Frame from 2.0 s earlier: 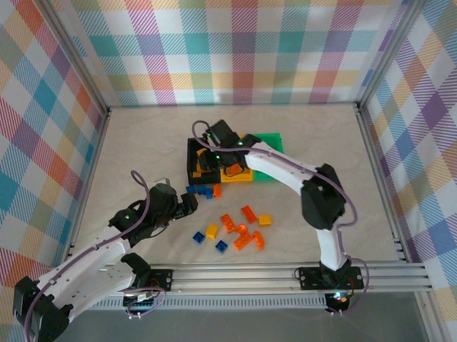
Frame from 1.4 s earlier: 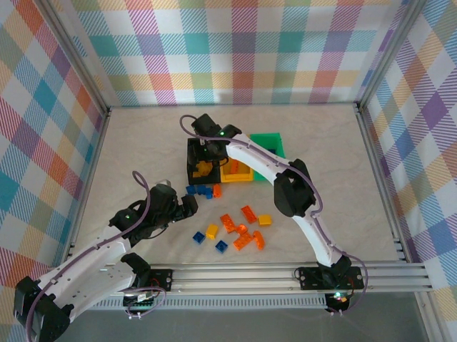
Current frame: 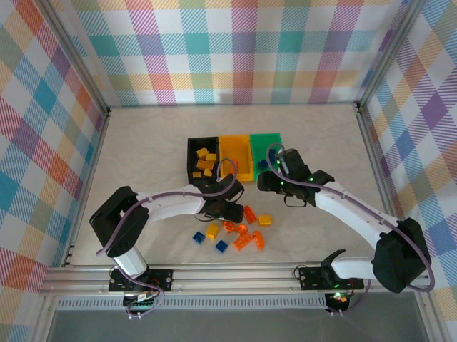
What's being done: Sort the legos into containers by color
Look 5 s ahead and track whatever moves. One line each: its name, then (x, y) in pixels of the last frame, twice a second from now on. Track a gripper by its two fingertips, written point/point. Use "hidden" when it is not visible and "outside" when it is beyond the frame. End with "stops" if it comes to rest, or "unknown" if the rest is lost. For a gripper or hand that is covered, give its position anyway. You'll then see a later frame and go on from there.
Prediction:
orange lego brick: (228, 223) (231, 225) (234, 227) (231, 225) (234, 175) (240, 165) stops
orange lego brick: (248, 214) (248, 214) (248, 214) (248, 214) (248, 214) (248, 214) (248, 214) hidden hidden hidden (233, 158)
robot's left gripper: (219, 213)/(237, 217) (225, 217)/(241, 221) (227, 221)/(242, 225) (228, 221)/(235, 223) (231, 163)/(238, 163) (236, 153)/(246, 153) (228, 150)/(250, 148) (180, 183)/(205, 177) (166, 200)/(189, 190) (165, 202)/(187, 192) (171, 208)/(194, 200)
robot's right gripper: (262, 181)/(279, 183) (268, 182)/(285, 185) (268, 184)/(285, 187) (269, 183)/(286, 186) (270, 182)/(287, 186) (268, 186)/(285, 189) (244, 203)/(259, 201) (240, 215)/(255, 210) (245, 213)/(251, 210) (227, 162)/(234, 160) (227, 151)/(242, 150)

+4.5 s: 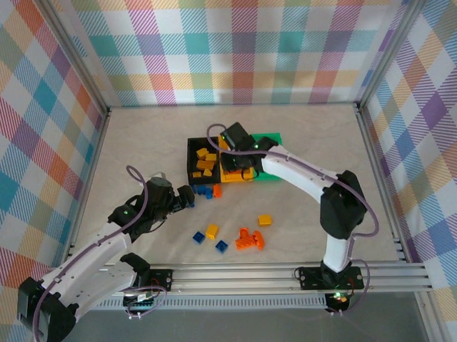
yellow lego brick: (212, 231) (212, 231) (212, 231) (212, 231) (211, 231) hidden (210, 160) stops
robot's left gripper: (165, 202)/(187, 192) (171, 208)/(194, 199) (193, 215)/(215, 215) (206, 224)/(220, 228) (211, 223)/(218, 225) (200, 165)/(208, 165) (203, 148)/(215, 147) (195, 155)/(217, 151) (184, 219)/(207, 218) (193, 236)/(209, 236) (197, 233)/(206, 233)
robot's right gripper: (227, 163)/(234, 161) (227, 151)/(242, 150) (233, 157)/(250, 156) (244, 173)/(262, 172) (250, 170)/(269, 171) (254, 171)/(273, 172) (258, 174)/(277, 175) (259, 174)/(278, 175) (260, 179)/(280, 180) (260, 178)/(280, 180) (264, 176)/(284, 178)

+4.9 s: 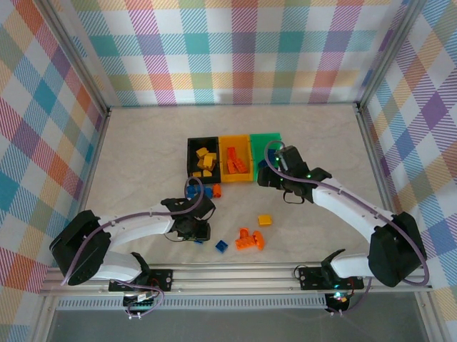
blue lego brick: (199, 239) (229, 202) (259, 165) (267, 161) (270, 165) (273, 168) stops
blue lego brick: (221, 247) (221, 247) (221, 247) (221, 247) (221, 247) (221, 247) hidden hidden hidden (267, 159) (264, 157)
robot's left gripper: (196, 236)/(205, 236) (233, 178)/(241, 177) (254, 147)/(265, 146) (238, 162)/(257, 162) (218, 221)/(238, 229) (218, 237)/(233, 248) (218, 243)/(227, 250) (220, 225)/(228, 229) (255, 155)/(263, 156) (261, 150)/(277, 152) (245, 153)/(269, 155)
robot's right gripper: (263, 176)/(283, 178) (273, 175)/(294, 179) (277, 181)/(298, 185) (277, 182)/(297, 185) (273, 183)/(294, 186) (273, 182)/(293, 186) (273, 182)/(293, 186) (274, 182)/(294, 186) (274, 182)/(294, 186) (275, 182)/(295, 186) (266, 195)/(286, 197)

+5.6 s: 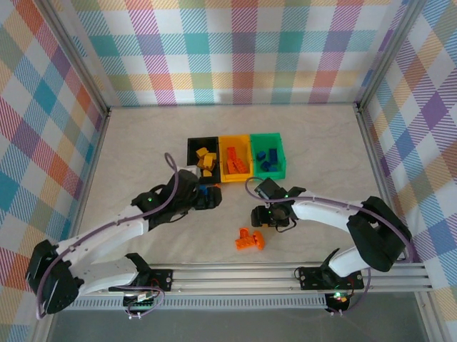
yellow lego brick: (265, 220) hidden hidden hidden hidden (199, 167) hidden hidden hidden hidden (199, 167)
blue lego brick: hidden hidden (190, 200) hidden hidden hidden hidden hidden hidden hidden (264, 154)
robot's left gripper: (192, 195)/(217, 193) (169, 202)/(195, 197) (160, 208)/(186, 200) (163, 213)/(187, 205) (179, 205)/(199, 201) (186, 201)/(193, 200) (222, 168)/(229, 167) (267, 146)/(274, 145) (265, 149)/(285, 148) (222, 172)/(242, 172) (187, 199)/(209, 196)
robot's right gripper: (256, 222)/(272, 222) (251, 207)/(262, 206) (204, 161)/(213, 160) (191, 151)/(208, 149) (208, 159)/(225, 157) (223, 163)/(241, 162) (258, 171)/(276, 174) (280, 176)/(298, 181) (280, 177)/(299, 183) (277, 177)/(295, 182) (274, 176)/(292, 182)

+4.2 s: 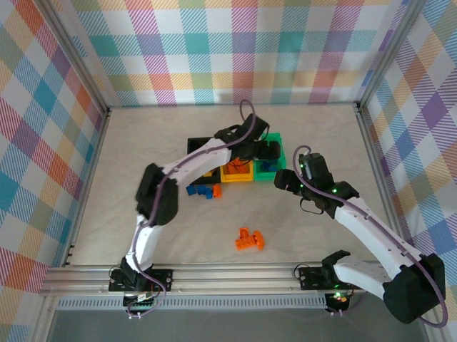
blue lego brick: (208, 193) hidden hidden hidden hidden hidden (266, 156) (265, 167) hidden hidden (262, 170)
robot's left gripper: (255, 154)/(276, 153) (197, 195)/(215, 193) (193, 196)/(213, 194) (200, 193)/(210, 191) (196, 196)/(201, 195) (231, 166)/(236, 165) (264, 145)/(270, 144) (262, 151)/(276, 150) (200, 176)/(224, 171) (168, 192)/(192, 184) (157, 201)/(181, 190)
robot's right gripper: (279, 177)/(298, 183) (275, 177)/(293, 182) (274, 176)/(292, 182) (274, 176)/(292, 181) (274, 176)/(293, 181) (276, 175)/(294, 181) (278, 179)/(296, 184) (277, 178)/(296, 184) (244, 208)/(263, 206) (218, 201)/(235, 197) (210, 194)/(225, 190)

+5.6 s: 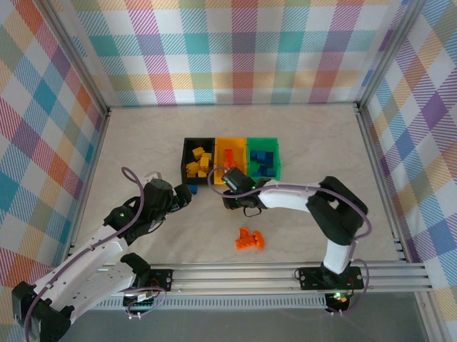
orange lego brick: hidden hidden (237, 169) hidden (245, 168) stops
blue lego brick: (262, 170) hidden (262, 170) hidden hidden (271, 167) (271, 167) (271, 167) hidden (271, 167) (271, 167)
curved orange lego brick: (258, 240) (258, 240) (258, 240) (258, 240) (258, 240) (258, 240) hidden (259, 234) hidden (240, 164) (242, 165)
robot's left gripper: (160, 201)/(184, 191) (165, 201)/(188, 191) (165, 201)/(188, 191) (165, 202)/(188, 191) (167, 202)/(190, 192) (168, 201)/(191, 190) (168, 201)/(191, 190) (169, 202)/(192, 191) (173, 204)/(196, 195) (177, 206)/(200, 197) (196, 204)/(218, 199)
robot's right gripper: (228, 199)/(235, 197) (234, 164)/(241, 164) (228, 164)/(236, 164) (229, 173)/(245, 171) (254, 218)/(271, 215) (256, 240)/(273, 237) (259, 238)/(270, 236) (259, 232)/(264, 231) (239, 163)/(245, 163) (230, 155)/(246, 154) (242, 157)/(262, 157)

